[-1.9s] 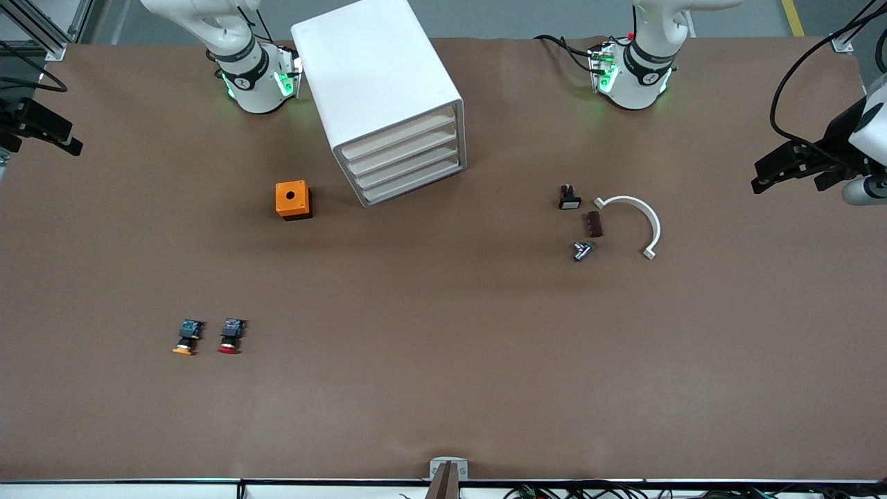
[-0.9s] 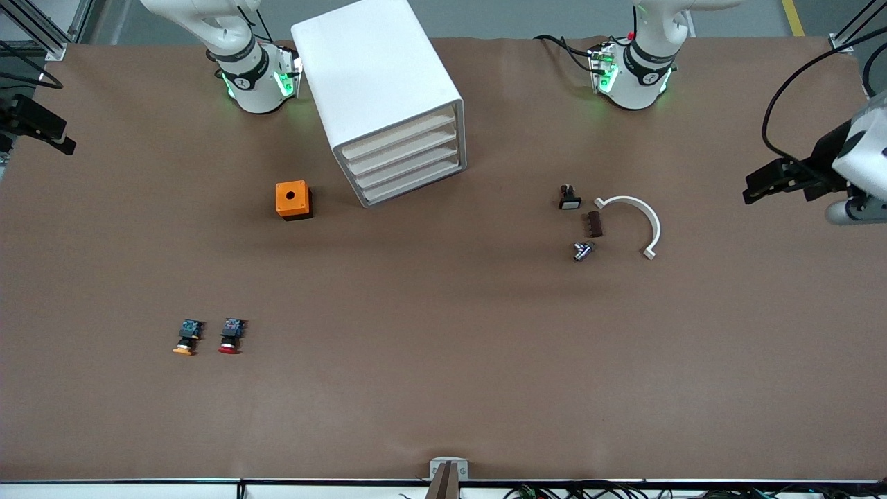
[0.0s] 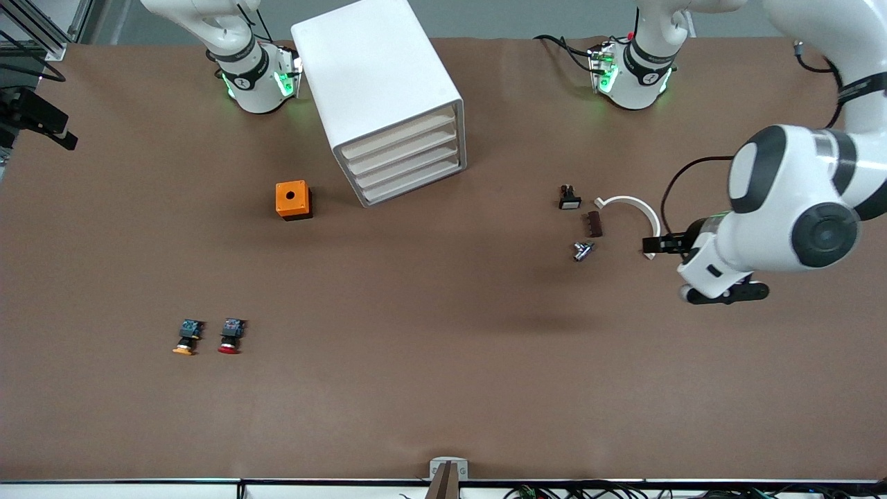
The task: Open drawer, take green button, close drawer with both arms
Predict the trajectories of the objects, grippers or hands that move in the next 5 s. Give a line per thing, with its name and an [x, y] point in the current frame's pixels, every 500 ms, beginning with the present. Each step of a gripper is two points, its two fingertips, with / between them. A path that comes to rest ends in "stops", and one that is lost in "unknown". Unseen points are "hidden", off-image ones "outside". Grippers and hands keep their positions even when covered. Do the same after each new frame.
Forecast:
white drawer: [389, 144] [389, 144] [389, 144] [389, 144] [389, 144] [389, 144] [389, 144] [389, 144] [389, 144] [392, 147] [401, 160]
robot's left gripper: [650, 245]/[696, 241] [584, 253]/[621, 232] [523, 251]/[540, 215] [478, 226]/[484, 191] [454, 203]/[456, 173] [440, 186]/[440, 166] [435, 174]/[435, 155] [439, 162]/[439, 146] [436, 149]/[436, 139] [438, 146]/[438, 143] [449, 164]/[449, 162]

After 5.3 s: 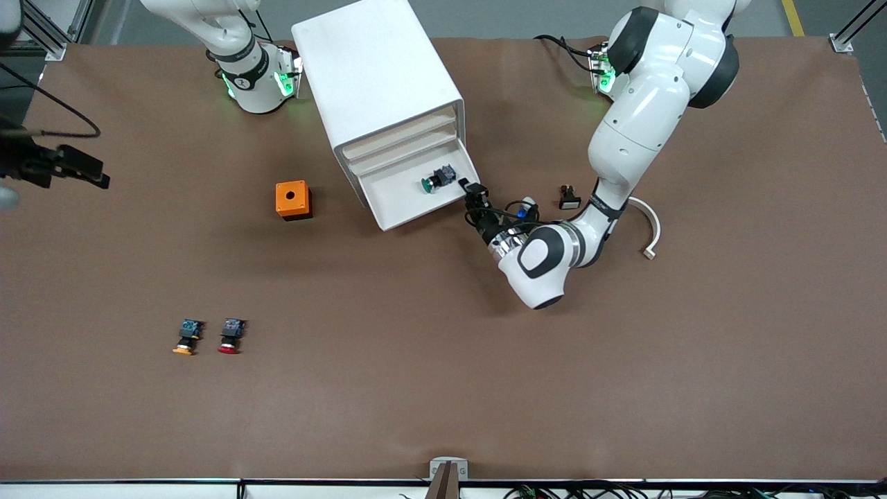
white drawer: [406, 168] [412, 179] stops
green push button: [438, 179] [444, 191] [445, 194] [445, 195] [445, 197] [445, 197] [445, 197] [445, 197] [445, 197] [441, 200] [400, 232]
robot's left gripper: [460, 182]/[461, 180] [469, 194]/[469, 191] [472, 224]/[476, 204] [471, 249]/[489, 216] [495, 276]/[521, 248] [495, 312]/[522, 286] [492, 309]/[521, 286] [486, 299]/[516, 279] stops
robot's right gripper: [54, 184]/[107, 185] [79, 205]/[129, 212] [185, 187]/[229, 209] [294, 172]/[329, 200] [359, 177]/[388, 206] [397, 187]/[422, 216] [421, 183]/[444, 212] [431, 180]/[453, 208] [436, 182]/[457, 209] [440, 190]/[453, 205] [440, 198]/[450, 211]

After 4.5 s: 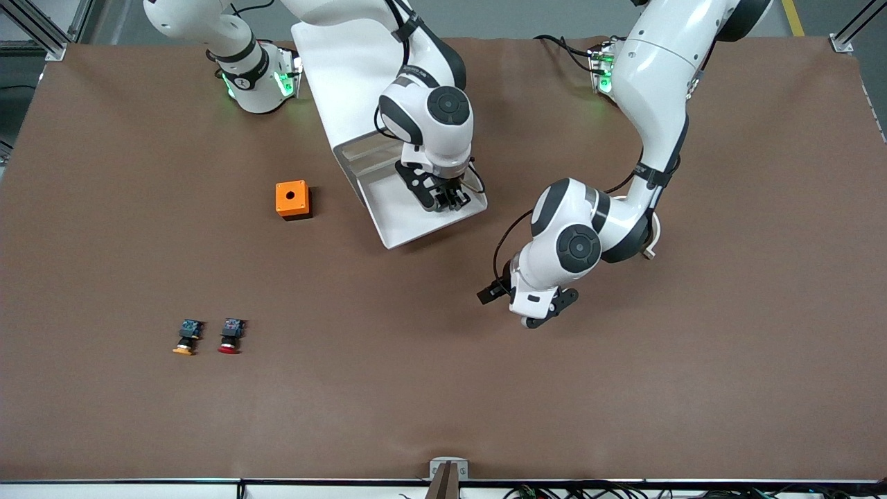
white drawer: [414, 184] [414, 184] [414, 184] [413, 182] [407, 171] [397, 154] [391, 145] stops
green push button: [445, 197] [404, 229] [363, 261] [323, 292] [285, 319] [277, 326] [274, 330] stops
robot's left gripper: [484, 295]/[515, 275] [485, 293]/[516, 274] [477, 285]/[509, 267] [452, 261]/[483, 243] [426, 234]/[457, 217] [409, 212]/[440, 195] [404, 202]/[432, 183] [398, 195]/[425, 174] [396, 190]/[423, 169] [399, 205]/[428, 184] [450, 228]/[486, 206]
robot's right gripper: [439, 189]/[453, 206] [441, 197]/[451, 210] [394, 233]/[409, 243] [308, 287]/[326, 293] [269, 317]/[286, 320] [269, 322]/[286, 324] [265, 326]/[282, 328] [264, 331]/[281, 332] [265, 337]/[282, 337] [252, 339]/[288, 340] [218, 321]/[258, 324]

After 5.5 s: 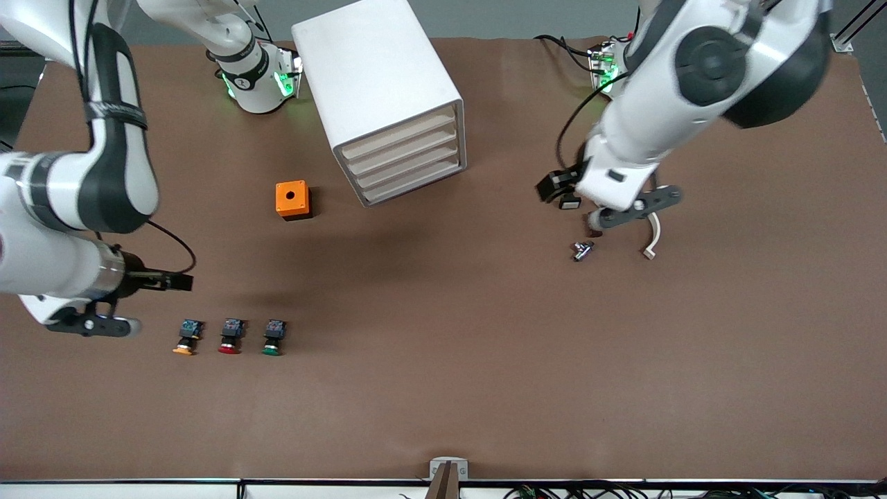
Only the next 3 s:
robot's left gripper: [547, 198]/[593, 182] [671, 182]/[723, 174] [738, 178]/[794, 175] [768, 172]/[826, 169] [762, 172]/[820, 170] [745, 170]/[804, 170] [744, 170]/[804, 170]
robot's right gripper: [142, 281]/[188, 285] [85, 248]/[136, 252] [65, 244]/[119, 248] [64, 231]/[119, 235] [22, 191]/[81, 196] [8, 177]/[67, 182] [10, 177]/[67, 181]

